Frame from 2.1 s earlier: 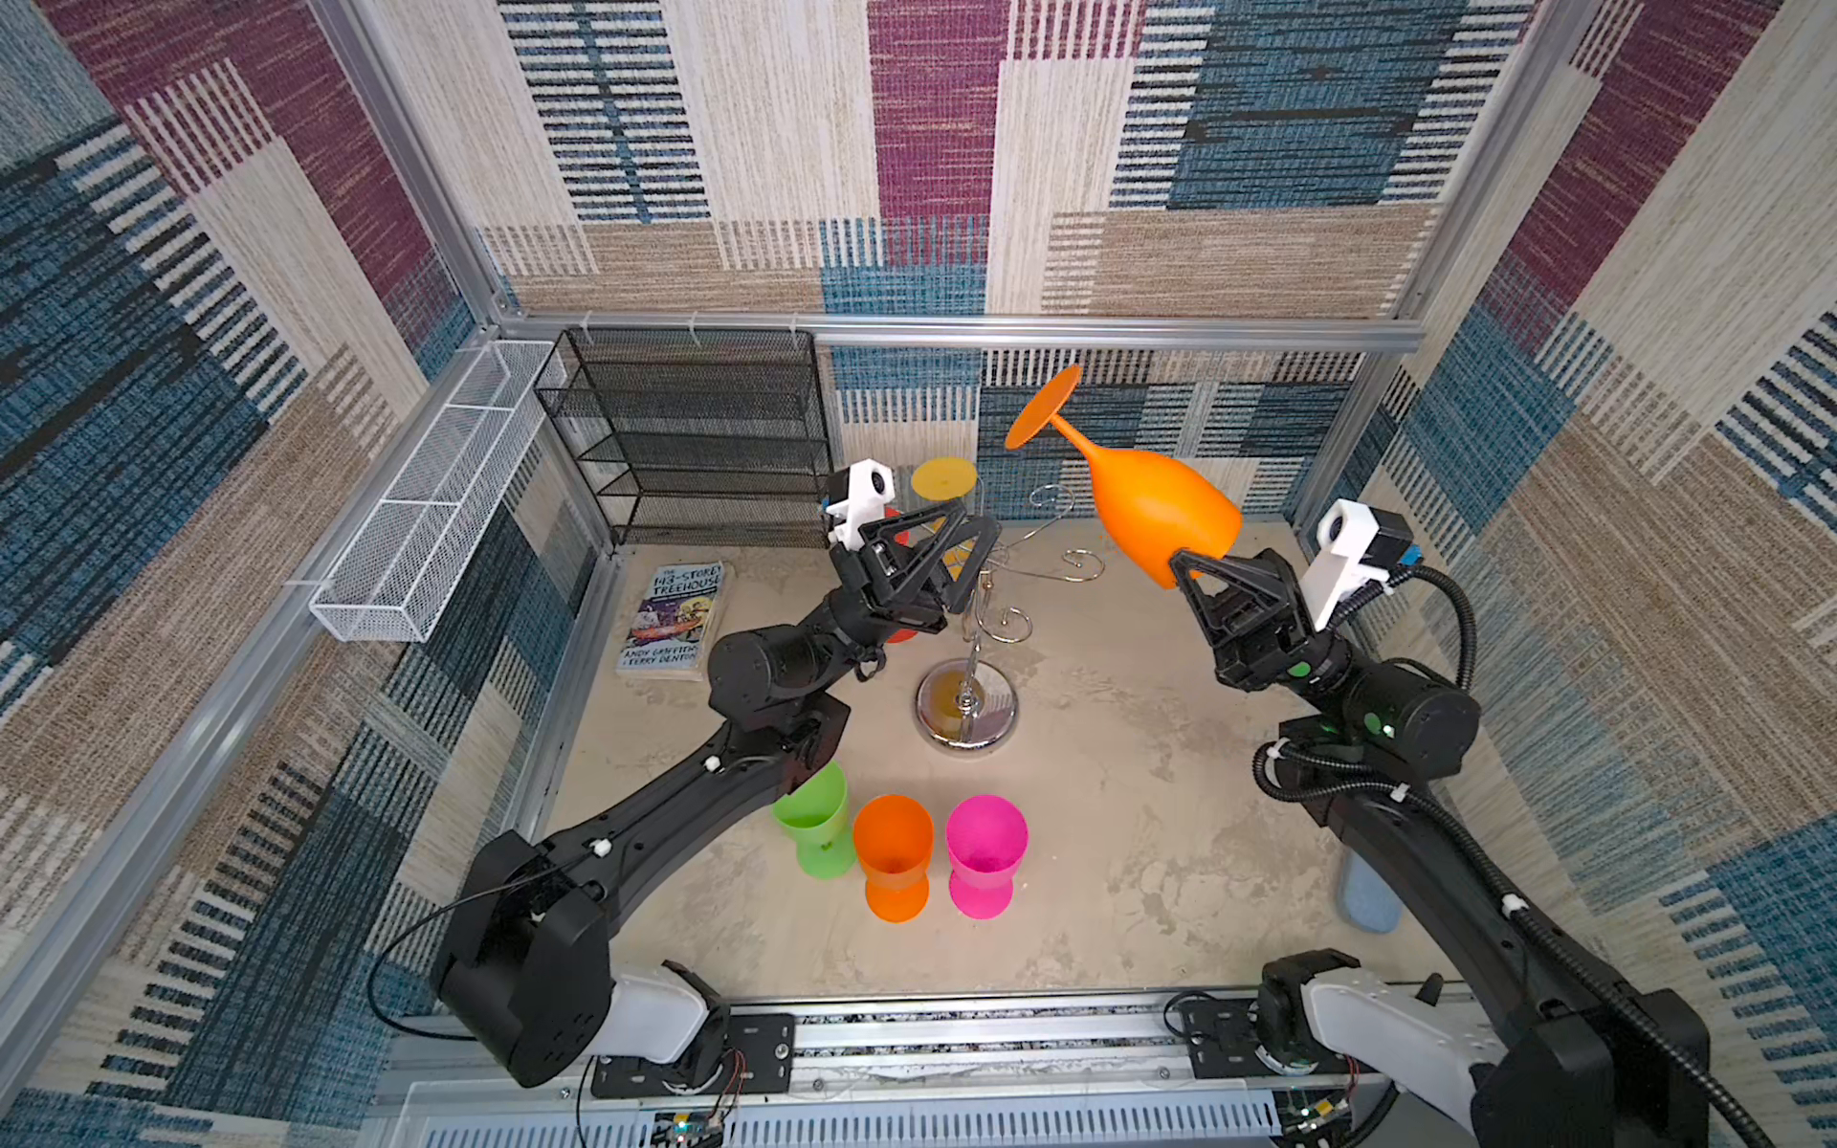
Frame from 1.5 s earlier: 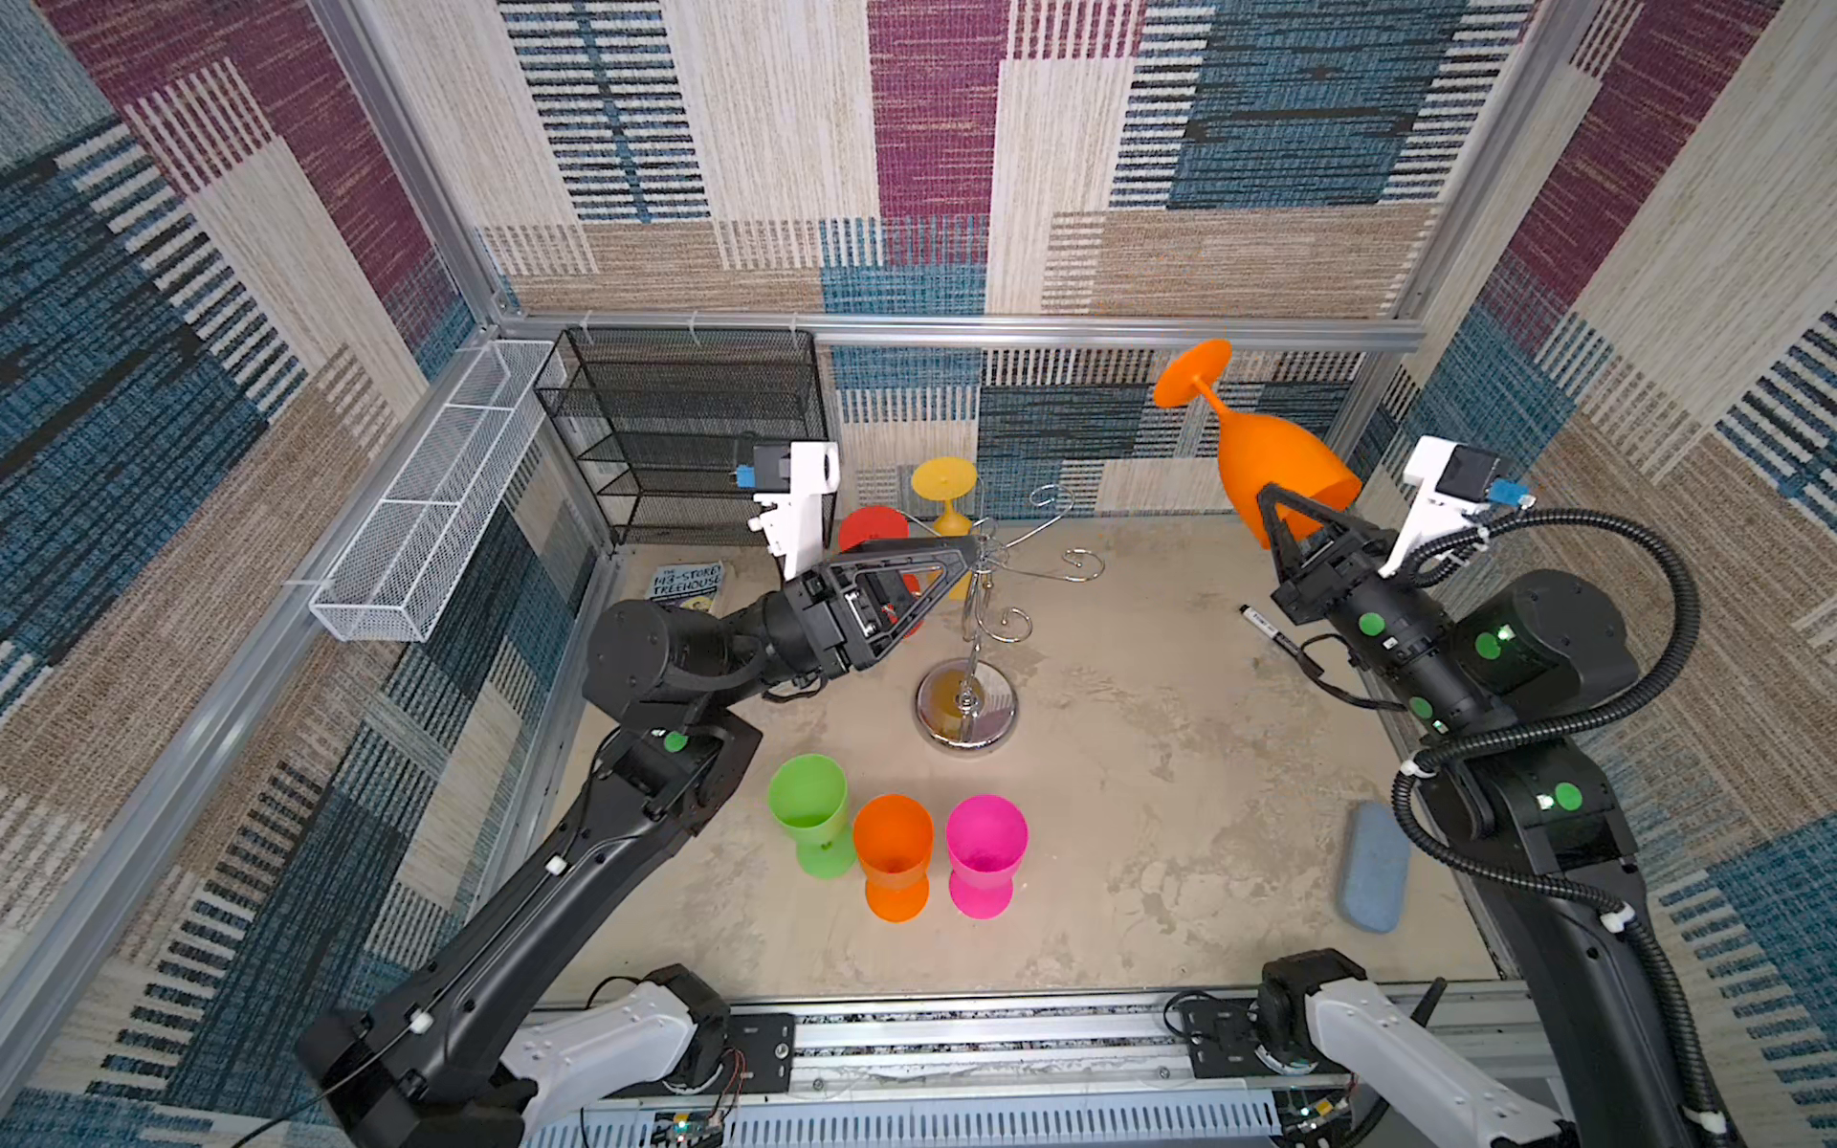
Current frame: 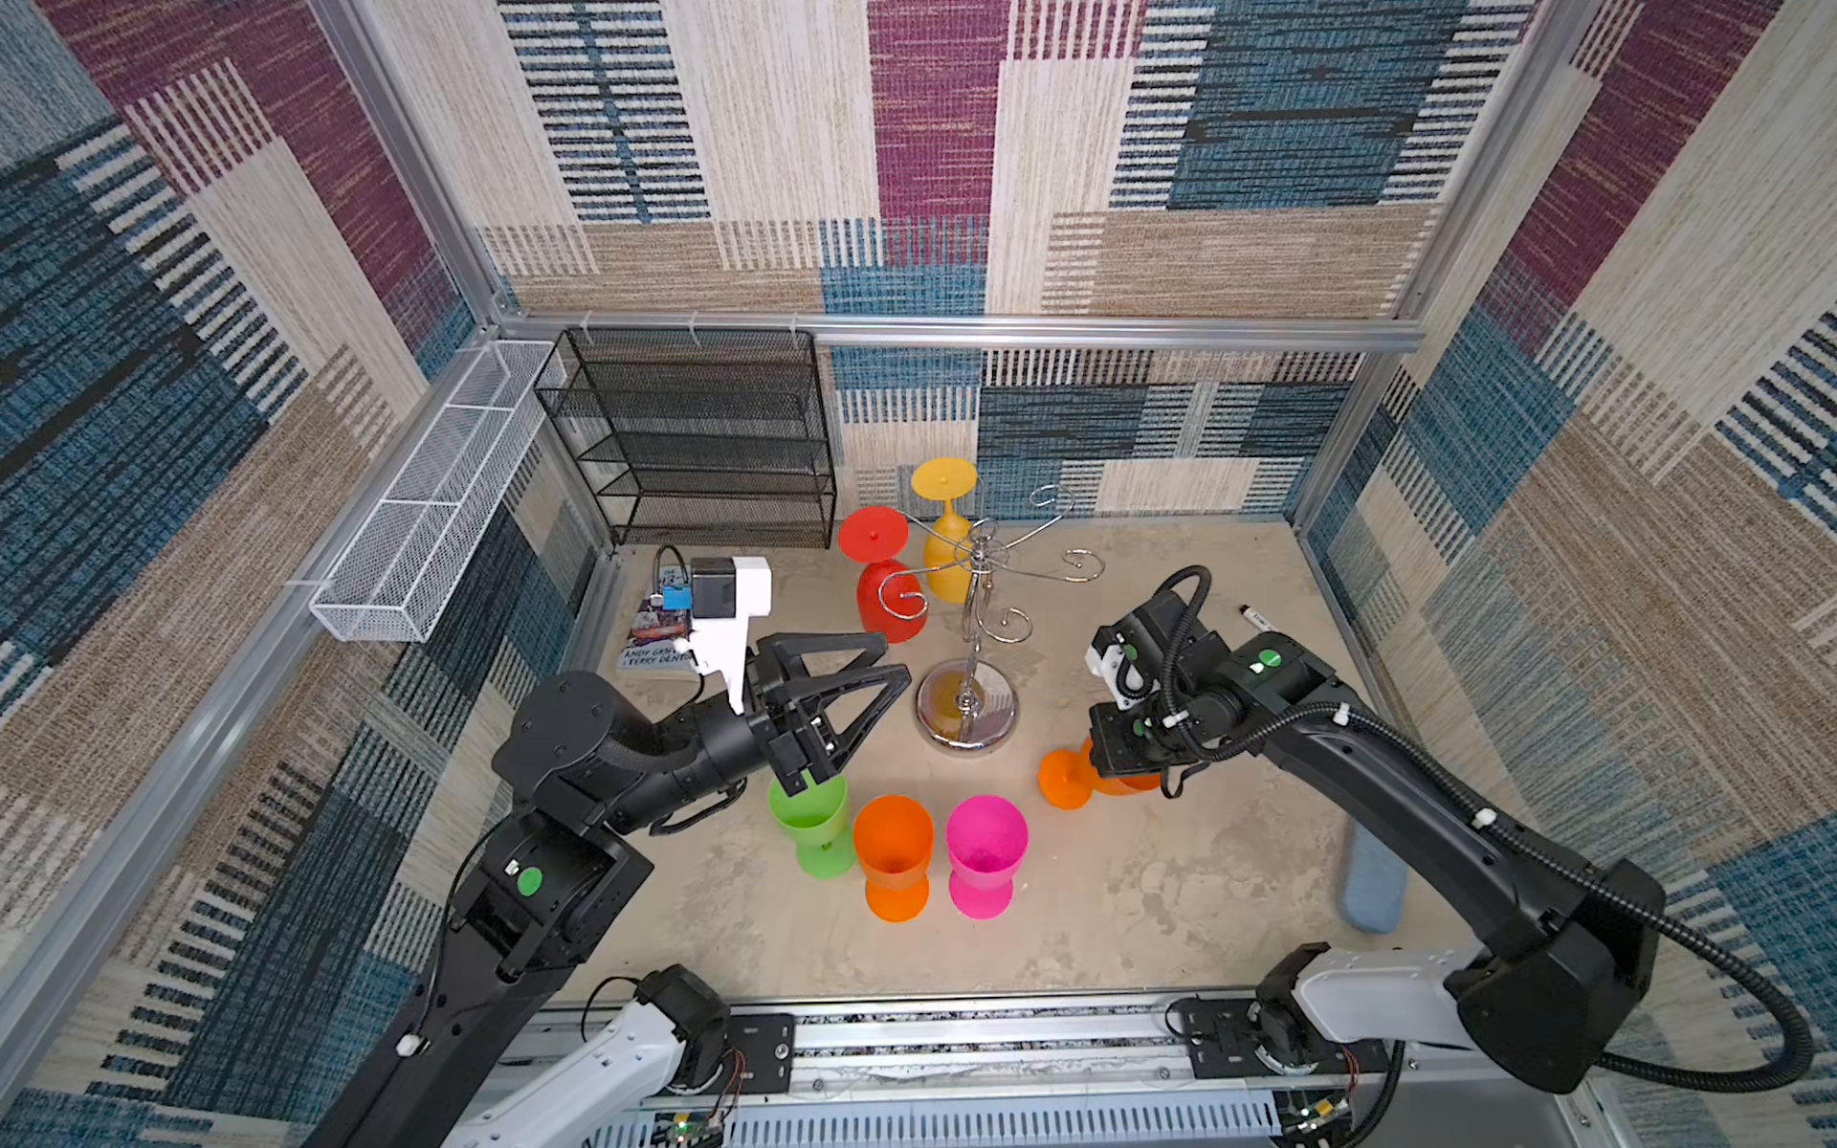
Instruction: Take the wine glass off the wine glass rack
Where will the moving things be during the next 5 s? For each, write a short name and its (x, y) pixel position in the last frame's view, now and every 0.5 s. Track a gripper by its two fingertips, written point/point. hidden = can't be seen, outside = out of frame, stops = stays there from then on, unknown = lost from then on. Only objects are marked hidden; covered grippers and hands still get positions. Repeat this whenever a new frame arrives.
orange wine glass: (1114, 766) (1095, 766) (1077, 768) (1064, 769) stops
robot's left gripper: (889, 641)/(910, 672) (888, 650)/(907, 680) (887, 654)/(905, 684) (889, 658)/(907, 687) (889, 657)/(909, 685) (846, 615)/(872, 624) (822, 575)/(830, 557) (838, 554)/(842, 535) (845, 548)/(846, 532) (849, 542)/(850, 533) (852, 548)/(853, 546)
robot's right gripper: (1092, 760)/(1095, 760) (1073, 762)/(1076, 761) (1060, 769)/(1062, 768) (1043, 769)/(1060, 764) (1033, 764)/(1060, 759) (1067, 734)/(1093, 730) (1141, 713)/(1182, 708) (1181, 694)/(1221, 693) stops

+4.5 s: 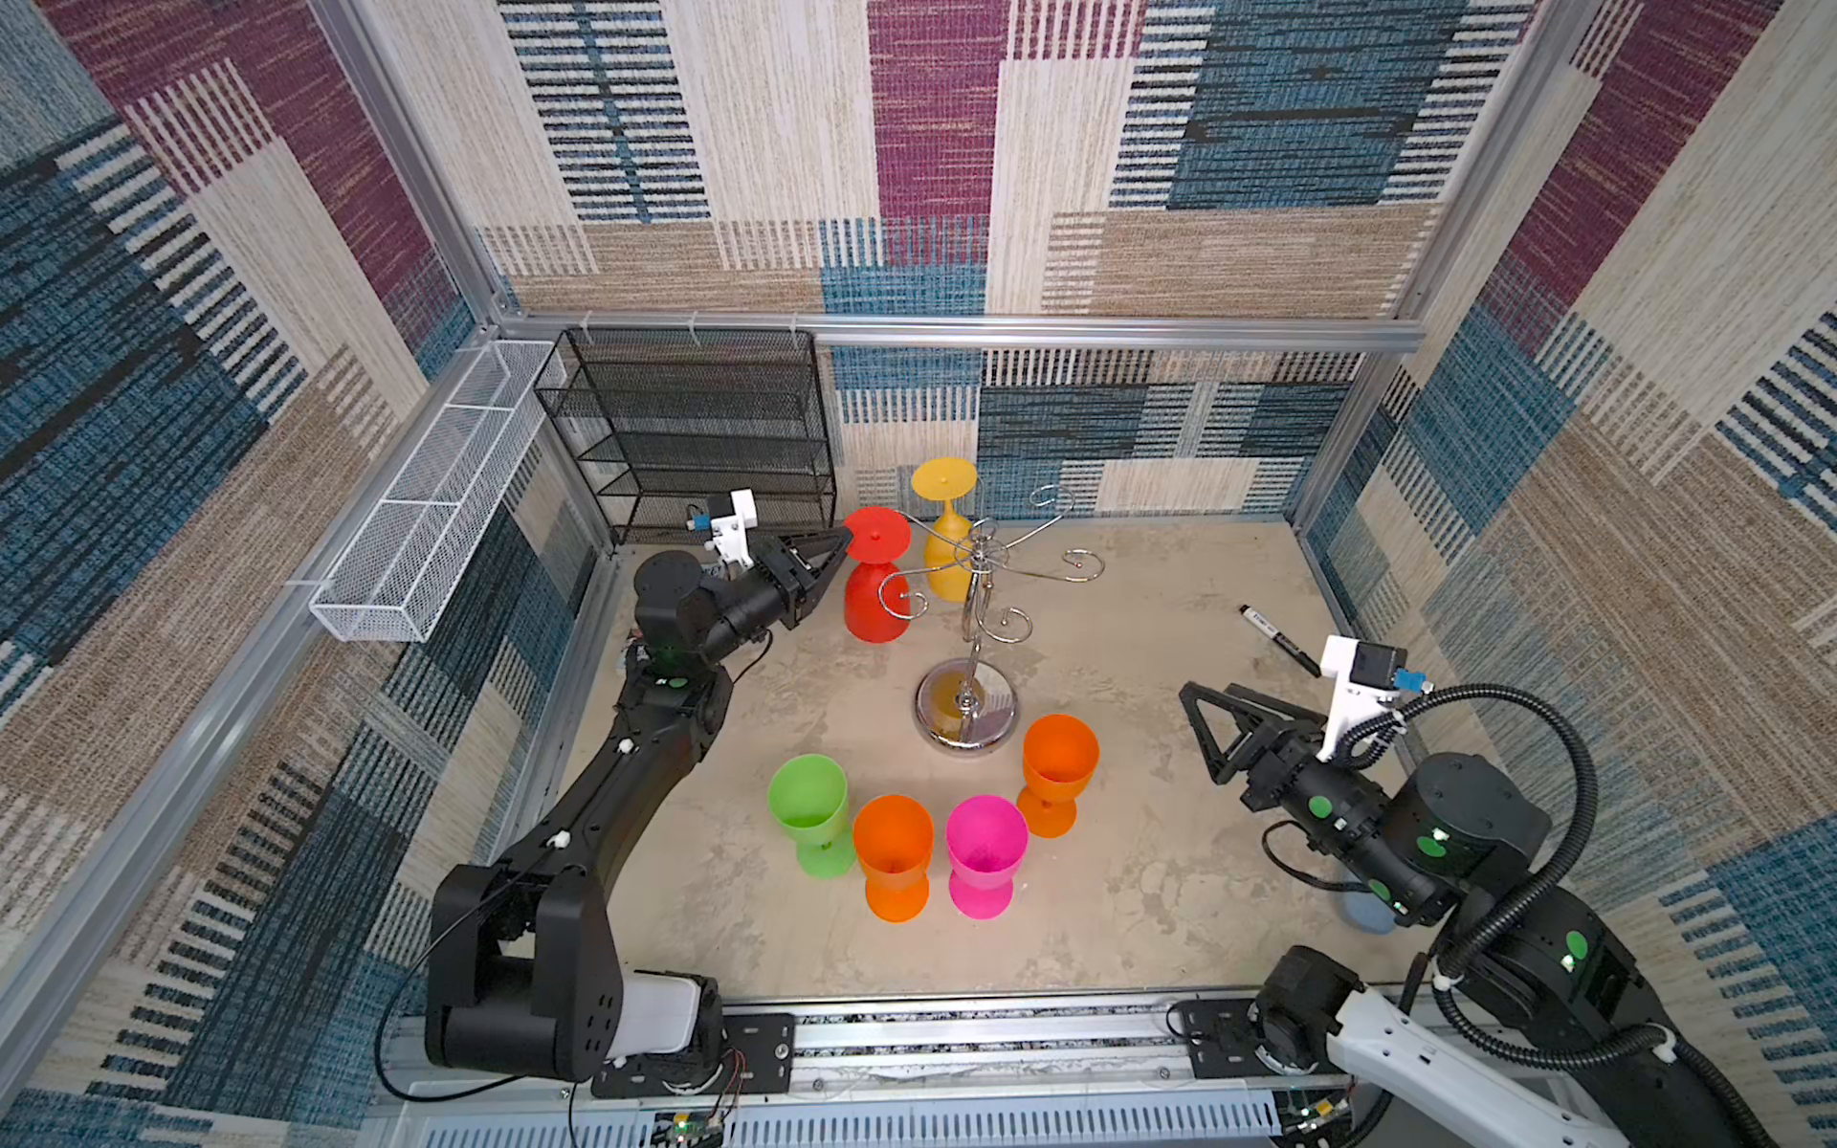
red wine glass: (878, 580) (887, 565) (886, 555) (884, 545) (884, 548) (896, 545) (900, 553) (873, 571) (830, 585) (794, 527) (881, 490)
robot's left gripper: (849, 542)/(850, 533) (852, 548)/(853, 546) (851, 540)/(852, 539) (846, 526)/(846, 525) (851, 524)/(851, 522) (865, 520)/(865, 518) (870, 531)/(871, 530) (866, 554)/(866, 552) (796, 576)/(796, 574) (734, 540)/(734, 539) (766, 498)/(764, 497)
robot's right gripper: (1182, 689)/(1223, 690) (1180, 692)/(1221, 693) (1180, 695)/(1220, 696) (1185, 696)/(1223, 698) (1185, 695)/(1224, 697) (1182, 696)/(1221, 698) (1179, 698)/(1219, 700) (1178, 700)/(1217, 702) (1185, 703)/(1223, 704) (1120, 689)/(1161, 672) (1090, 642)/(1117, 592)

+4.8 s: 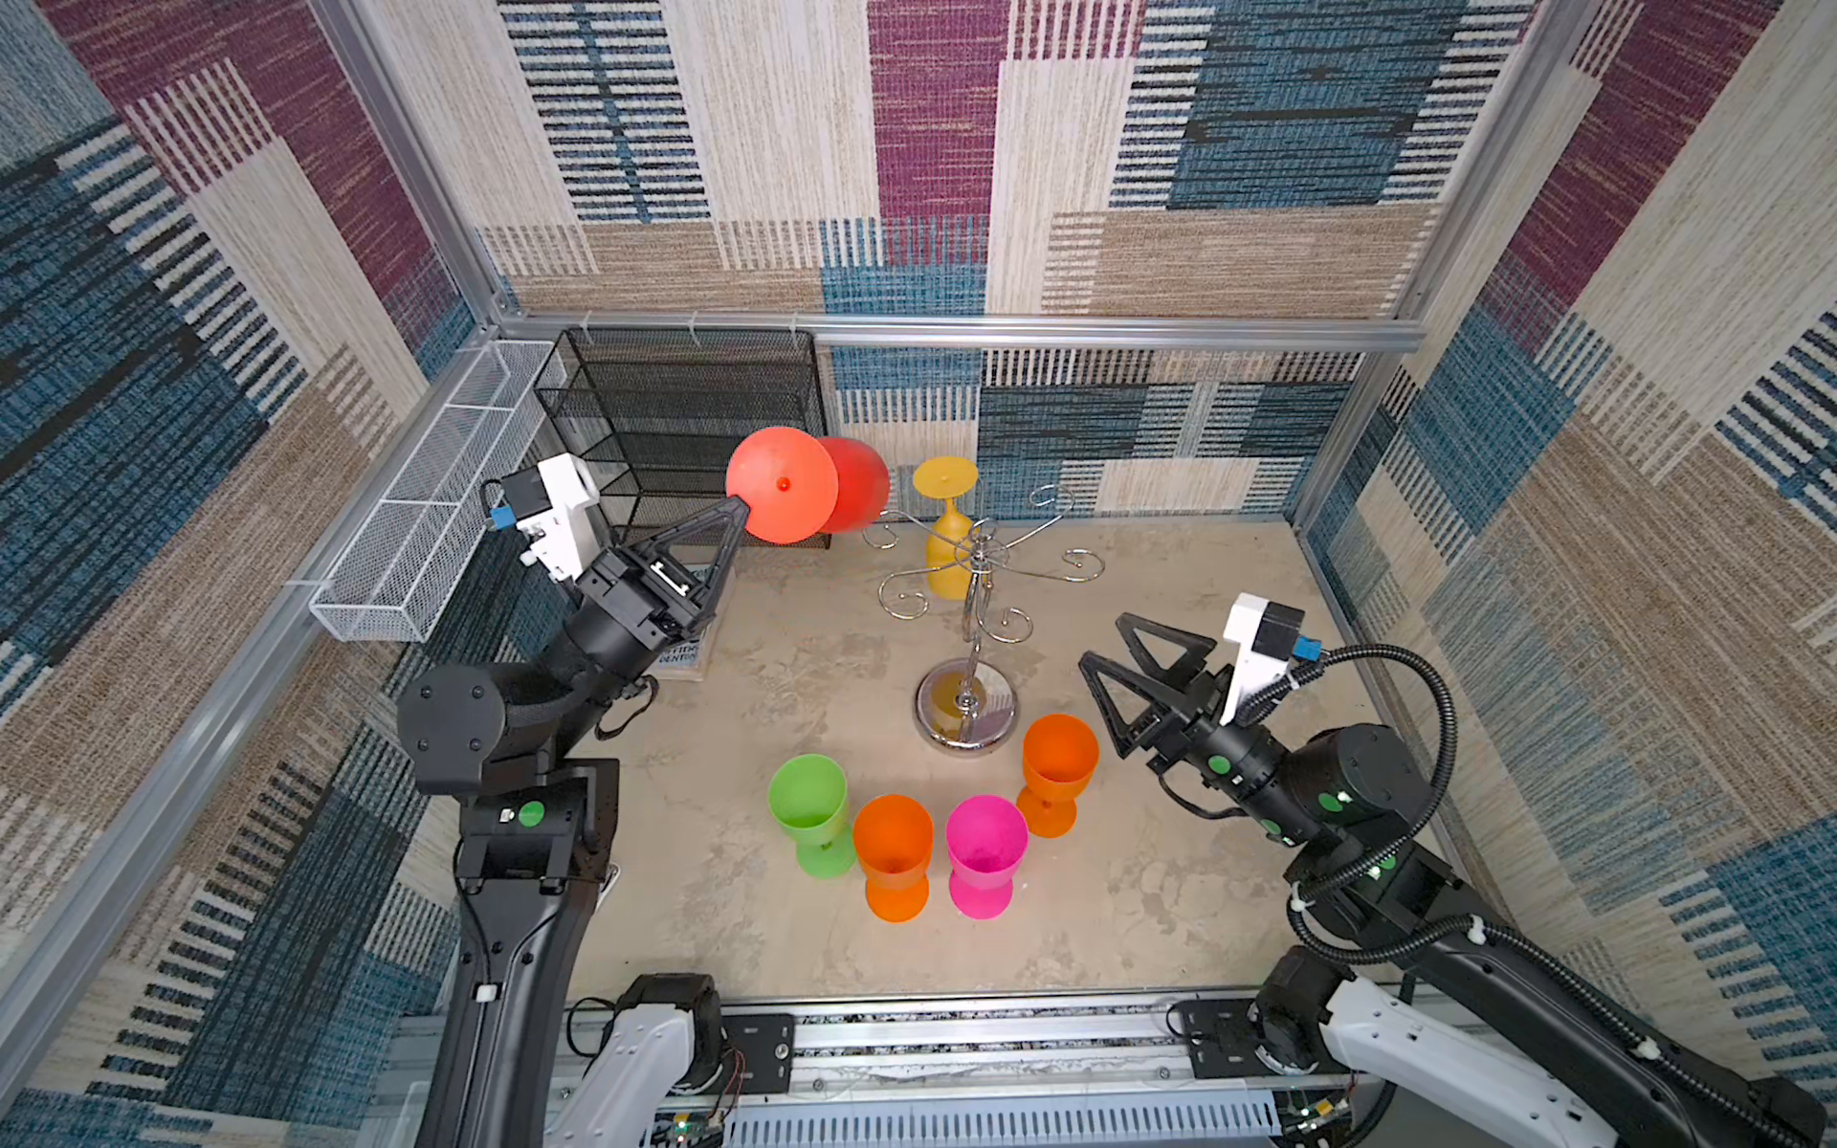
red wine glass: (818, 482) (976, 502) (1017, 511) (1049, 519) (1064, 525) (1084, 522) (1151, 479) (1250, 474) (1269, 568) (1204, 631) (1149, 679)
robot's left gripper: (744, 504)/(744, 504) (869, 516)/(868, 515) (916, 528)/(914, 528) (941, 529)/(938, 528) (951, 528)/(948, 528) (952, 518)/(950, 518) (991, 532)/(957, 521) (1016, 561)/(1000, 561) (935, 590)/(954, 605) (897, 612)/(922, 630) (896, 620)/(923, 639)
robot's right gripper: (1084, 659)/(1118, 621) (1103, 616)/(1108, 562) (1112, 587)/(1102, 541) (1110, 575)/(1102, 541) (1130, 579)/(1122, 549) (1138, 579)/(1136, 570) (1171, 530)/(1170, 528) (1299, 491)/(1301, 491) (1270, 586)/(1273, 587) (1187, 637)/(1189, 638) (1132, 679)/(1134, 680)

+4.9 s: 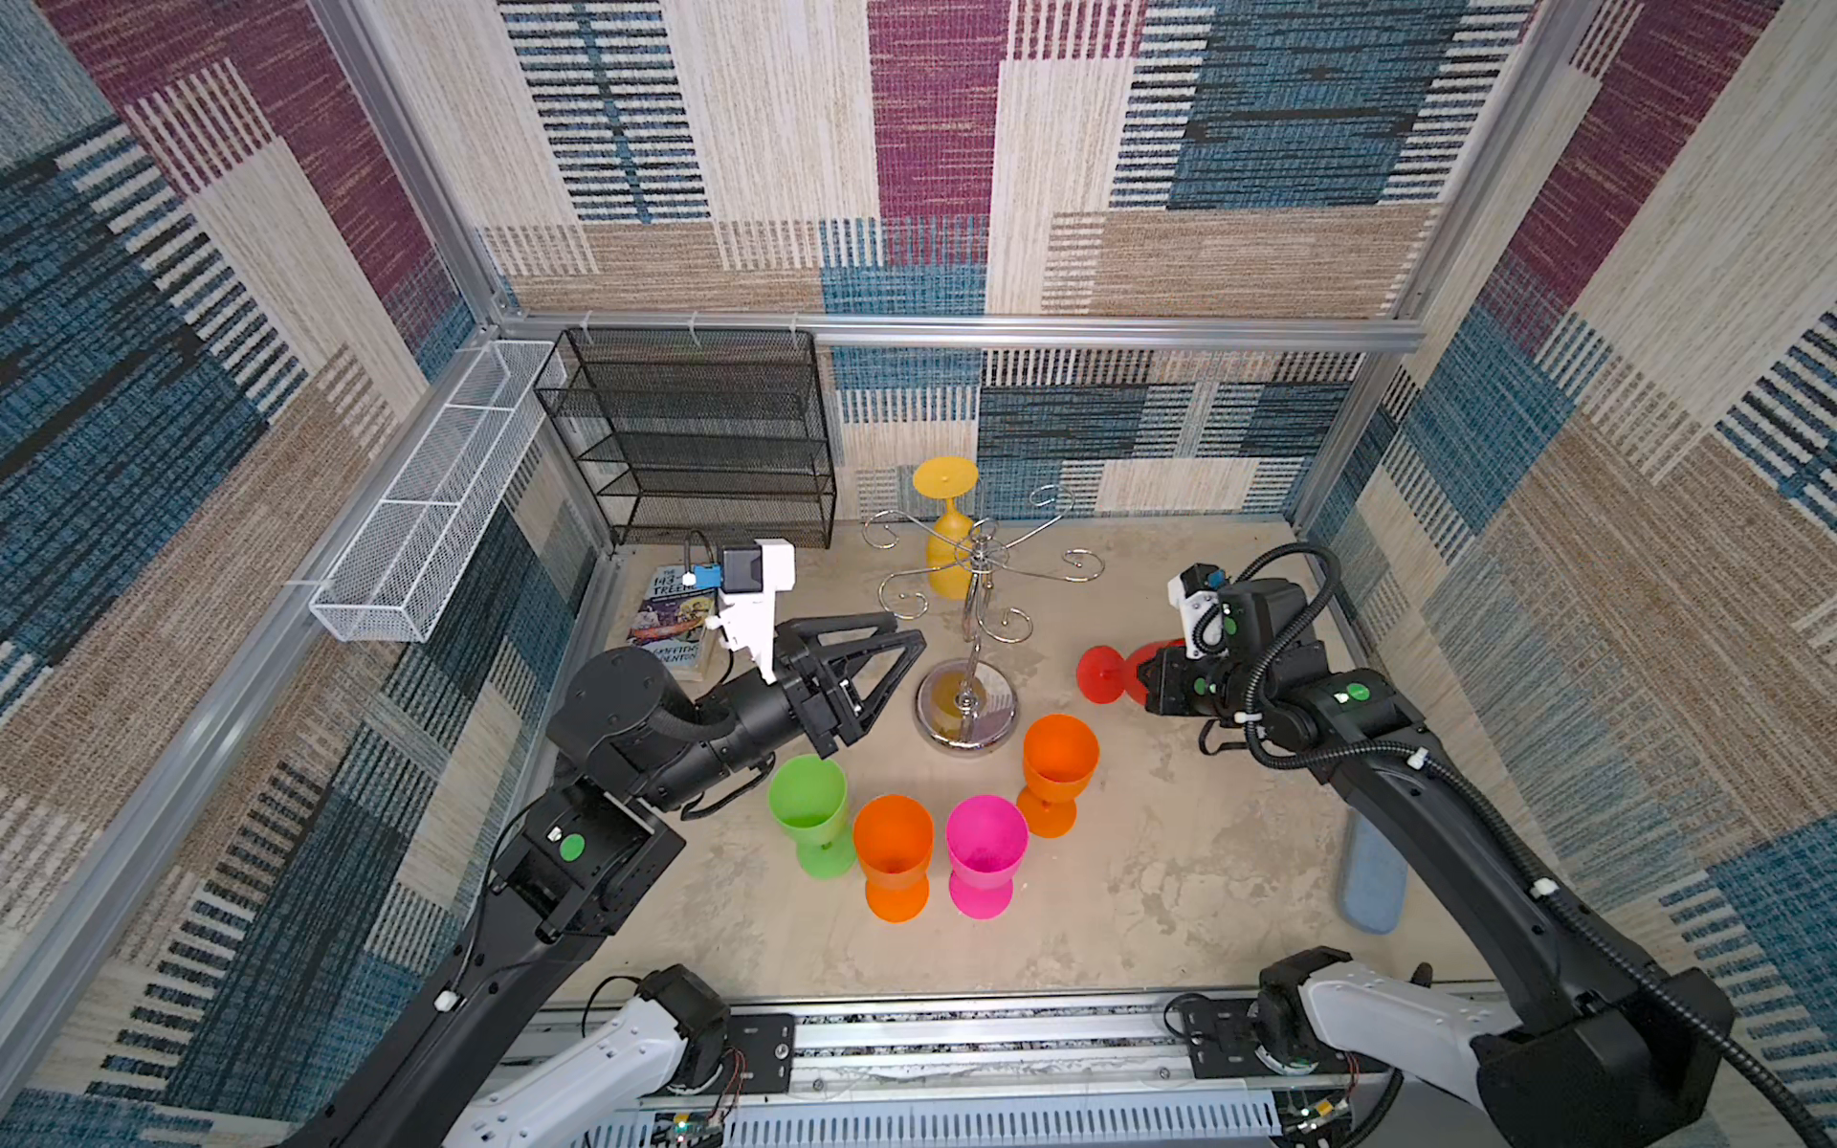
red wine glass: (1151, 677) (1142, 684) (1133, 691) (1123, 691) (1116, 688) stops
robot's left gripper: (896, 619)/(922, 639) (908, 617)/(935, 635) (914, 615)/(941, 633) (916, 621)/(942, 639) (911, 634)/(936, 654) (910, 635)/(935, 655) (911, 635)/(936, 655) (912, 635)/(937, 654) (914, 632)/(940, 650) (844, 560)/(867, 557) (835, 483)/(851, 466)
robot's right gripper: (1138, 671)/(1140, 671) (1114, 699)/(1116, 699) (1099, 692)/(1101, 692) (1102, 680)/(1105, 680) (1092, 688)/(1094, 687) (1092, 693)/(1094, 692) (1088, 691)/(1096, 689) (1083, 681)/(1099, 678) (1081, 673)/(1110, 667) (1103, 658)/(1142, 650) (1150, 647)/(1200, 638)

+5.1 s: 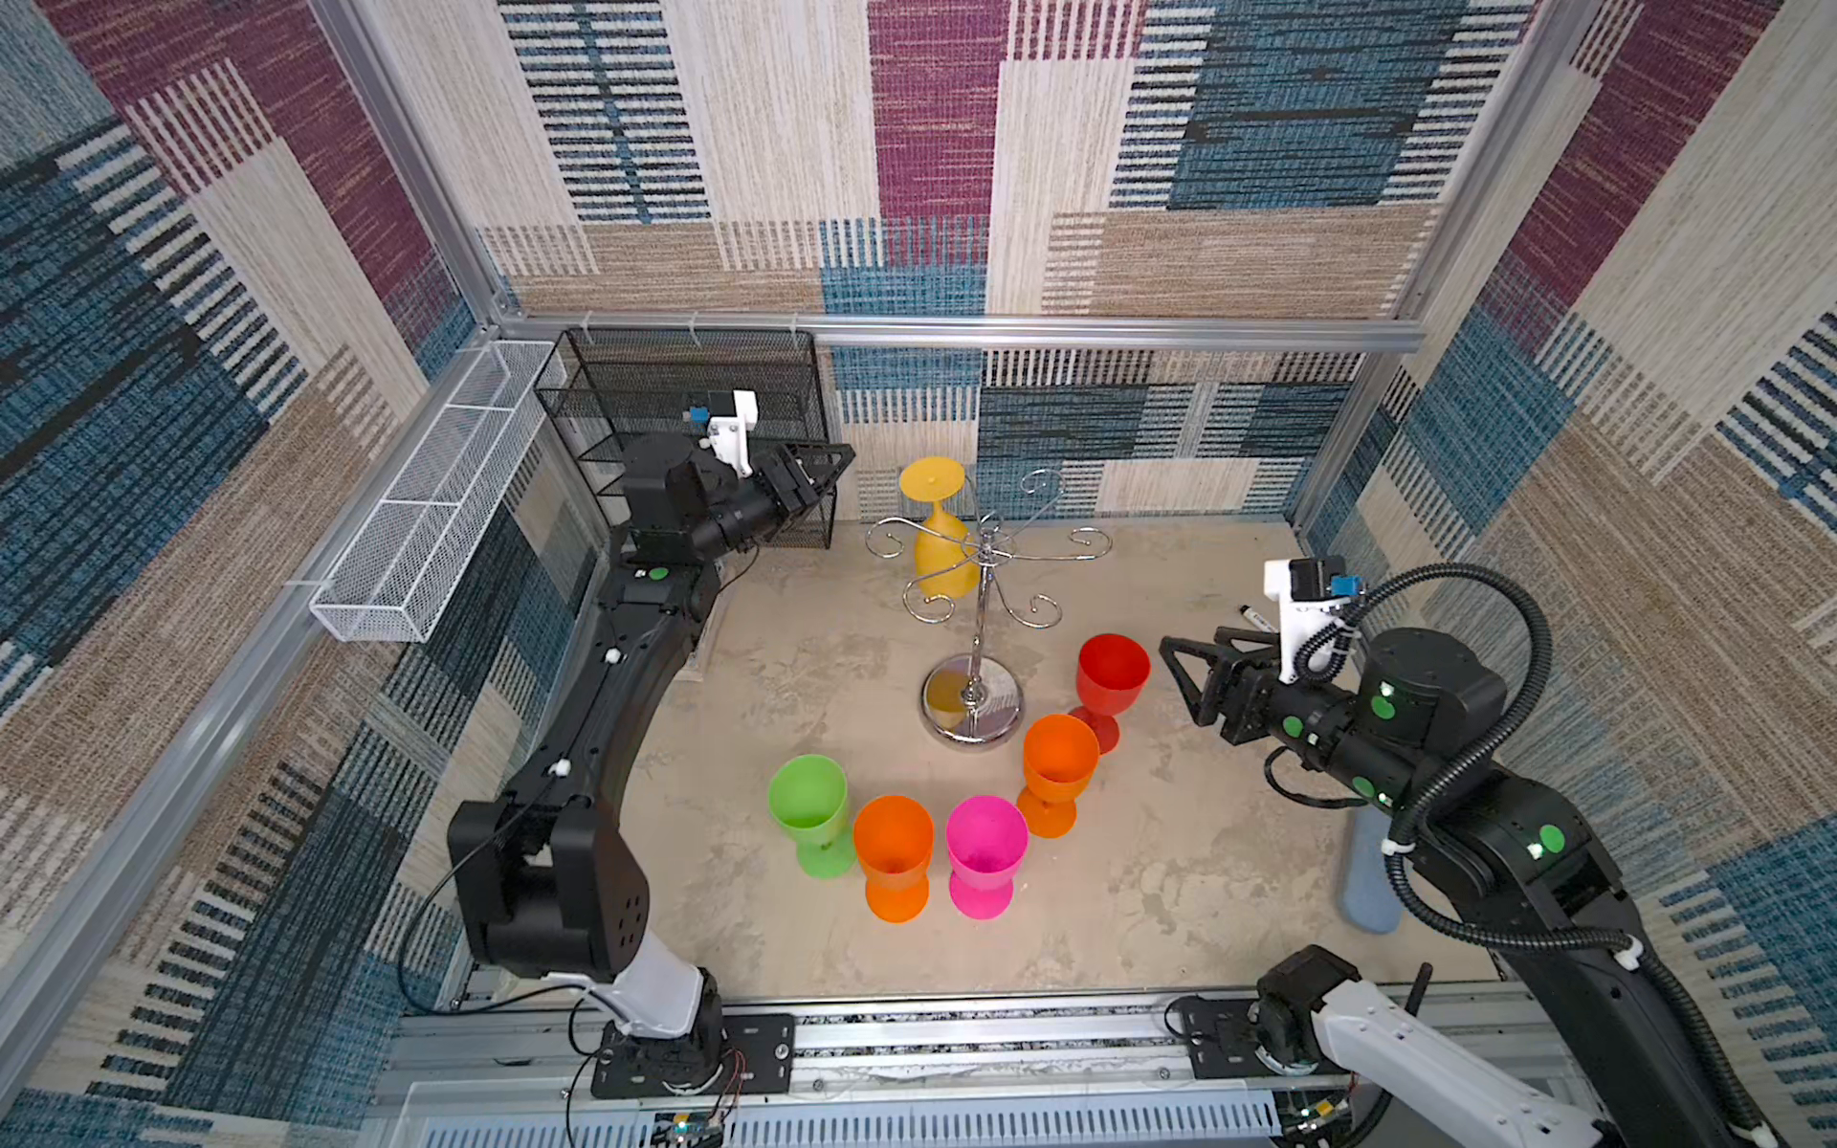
yellow wine glass: (941, 534) (941, 534) (939, 534) (937, 534) (936, 515) (939, 497) (948, 494) (959, 498) (960, 505) (947, 509) (904, 505)
robot's left gripper: (839, 470)/(854, 452) (876, 472)/(885, 451) (904, 482)/(912, 465) (913, 483)/(917, 473) (915, 473)/(916, 472) (914, 463)/(914, 461) (919, 462)/(919, 461) (936, 464)/(937, 462) (935, 472)/(935, 470) (923, 480)/(923, 479) (877, 476)/(877, 474)

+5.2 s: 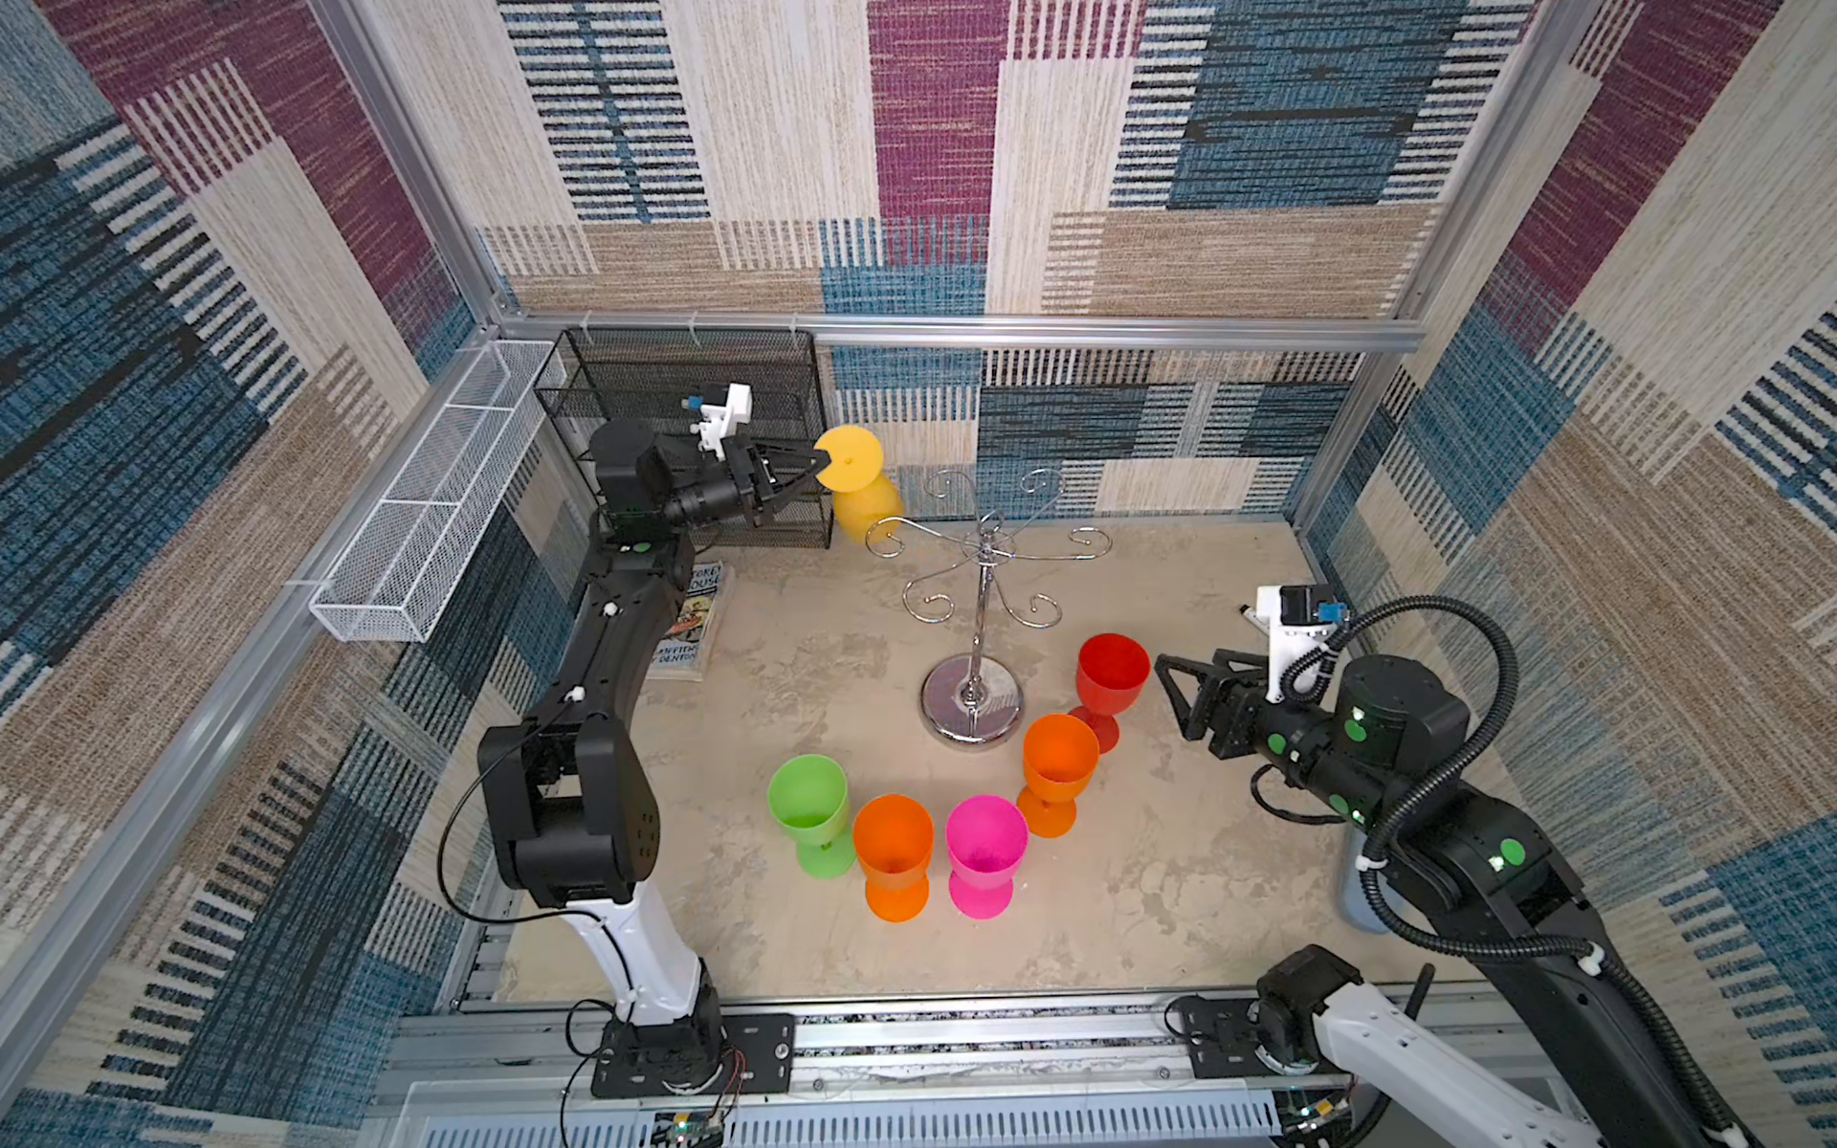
yellow wine glass: (864, 491) (855, 408) (970, 445) (1014, 490) (1048, 506) (1079, 518) (1102, 521) (1133, 517) (1226, 415) (1270, 503) (1228, 548)
robot's left gripper: (831, 460)/(831, 459) (808, 395)/(808, 394) (896, 447)/(894, 447) (918, 493)/(916, 493) (956, 508)/(953, 508) (986, 515)/(984, 515) (994, 507)/(992, 506) (1009, 495)/(997, 490) (1038, 524)/(1007, 517) (1044, 544)/(1015, 545) (1011, 582)/(987, 600)
robot's right gripper: (1160, 661)/(1214, 655) (1159, 652)/(1205, 643) (1122, 630)/(1147, 607) (1130, 597)/(1130, 561) (1124, 563)/(1118, 528) (1139, 577)/(1133, 539) (1151, 584)/(1146, 553) (1171, 581)/(1170, 572) (1239, 458)/(1240, 457) (1264, 515)/(1267, 516) (1171, 556)/(1174, 557)

